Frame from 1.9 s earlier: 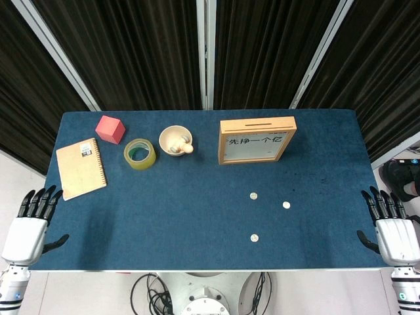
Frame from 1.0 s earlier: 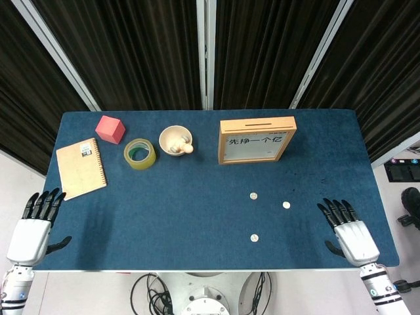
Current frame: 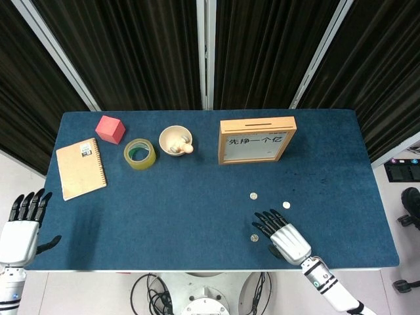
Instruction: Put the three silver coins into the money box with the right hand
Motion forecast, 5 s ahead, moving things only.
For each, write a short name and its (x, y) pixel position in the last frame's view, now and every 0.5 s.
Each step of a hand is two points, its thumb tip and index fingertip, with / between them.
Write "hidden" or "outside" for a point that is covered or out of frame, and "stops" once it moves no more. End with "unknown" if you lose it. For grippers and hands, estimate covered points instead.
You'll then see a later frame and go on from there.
left hand: (60, 236)/(52, 193) (58, 237)/(49, 193) (58, 237)/(47, 193) (58, 236)/(46, 192) (57, 236)/(46, 192) (56, 235)/(44, 192) (53, 235)/(39, 191) stops
right hand: (269, 246)/(253, 223) (265, 245)/(253, 229) (263, 245)/(252, 233) (262, 245)/(251, 234) (261, 244)/(251, 235) (259, 241)/(252, 235) (256, 240)/(251, 234) (254, 240)/(249, 234) (250, 238)/(246, 231) (251, 237)/(249, 233) (253, 235)/(251, 231)

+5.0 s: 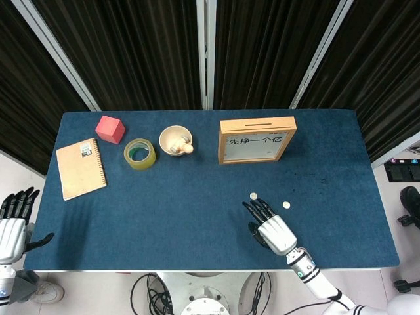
silver coin: (253, 234) (266, 191) (269, 150) (264, 122) (262, 122) (262, 123) (262, 124) (251, 147) (242, 155) stops
right hand: (253, 235)/(251, 231) (266, 192)/(264, 189) (270, 152)/(269, 148) (264, 124)/(263, 120) (263, 123)/(262, 119) (263, 124)/(262, 121) (263, 125)/(261, 122) (261, 124)/(255, 97) (269, 140)/(258, 108) (292, 191)/(277, 166) (281, 207)/(269, 184)

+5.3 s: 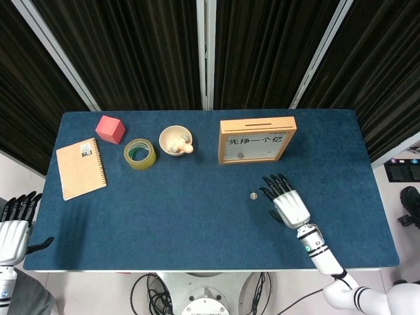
right hand: (270, 211)/(259, 188) (264, 205)/(255, 190) (260, 205)/(252, 187) (258, 206)/(251, 189) (258, 205)/(252, 191) (259, 203)/(253, 192) (258, 202)/(252, 193) (257, 200)/(252, 194) (256, 197)/(252, 194) (254, 197)/(250, 191) (253, 197)/(249, 190)

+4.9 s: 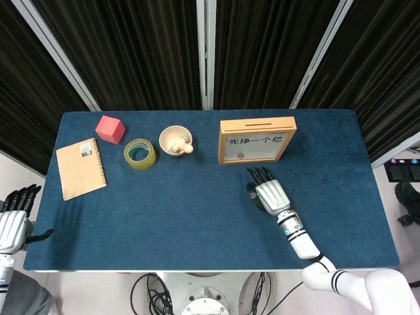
silver coin: (253, 196) (253, 195) (252, 194) (253, 191) (260, 169) (256, 131) (255, 122) (257, 121) (259, 122) (259, 123) (251, 151)
right hand: (253, 198)/(248, 189) (252, 196)/(250, 191) (253, 195)/(251, 192) (254, 191)/(252, 189) (262, 170)/(258, 168) (259, 133)/(255, 129) (257, 124)/(255, 119) (259, 124)/(257, 118) (261, 125)/(259, 119) (261, 125)/(259, 119) (265, 126)/(263, 105)

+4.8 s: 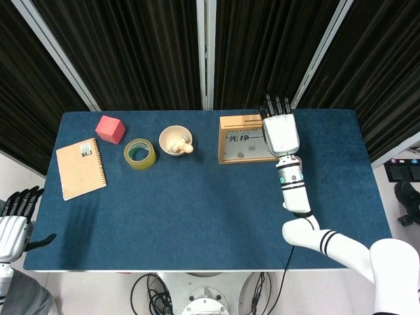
right hand: (263, 127)/(261, 108) (268, 125)/(267, 99) (312, 169)/(305, 136) (310, 200)/(299, 168) (305, 216)/(295, 190) (300, 211)/(295, 196) (297, 213)/(291, 199) (292, 213)/(287, 200) (291, 212)/(286, 201) stops

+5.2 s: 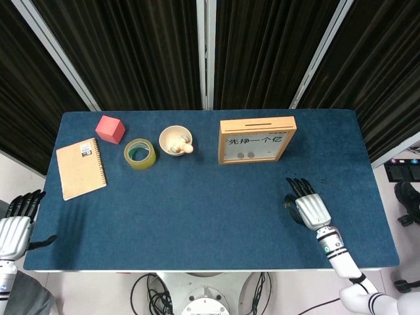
silver coin: (286, 205) (286, 205) (286, 205) (286, 205) (285, 204) (286, 198) (285, 178) (275, 134) (261, 122) (259, 123) (259, 125)
left hand: (56, 236)/(45, 192) (56, 235)/(45, 192) (56, 234)/(45, 190) (57, 234)/(46, 190) (56, 234)/(45, 190) (58, 234)/(47, 190) (61, 234)/(52, 189) (66, 233)/(60, 189) stops
right hand: (290, 209)/(285, 202) (289, 207)/(285, 203) (289, 206)/(285, 201) (287, 206)/(283, 198) (287, 206)/(284, 201) (287, 200)/(285, 196) (286, 179)/(284, 176) (276, 135)/(274, 131) (263, 123)/(261, 119) (260, 125)/(259, 121) (260, 126)/(259, 122)

